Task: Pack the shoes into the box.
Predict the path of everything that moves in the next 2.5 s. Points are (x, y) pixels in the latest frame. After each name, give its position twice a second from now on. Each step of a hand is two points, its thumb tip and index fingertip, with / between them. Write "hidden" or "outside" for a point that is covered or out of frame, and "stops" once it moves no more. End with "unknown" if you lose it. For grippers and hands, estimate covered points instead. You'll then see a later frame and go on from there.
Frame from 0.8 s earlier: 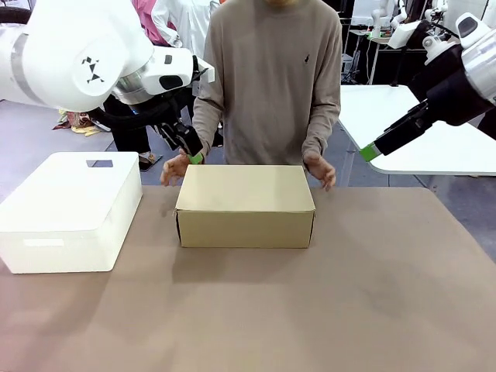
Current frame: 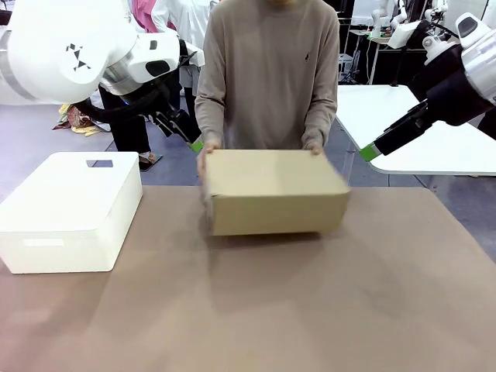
brown cardboard shoebox: (275, 192) (338, 162) (401, 132) stops
hand on the left: (209, 151)/(202, 179) (288, 125)/(283, 145) (366, 99)/(363, 112) (347, 102)/(349, 114) (270, 184)/(260, 193) (287, 177)/(284, 187)
hand on the right: (315, 153)/(328, 174) (351, 141)/(364, 161) (387, 129)/(400, 148) (371, 144)/(382, 160) outside outside

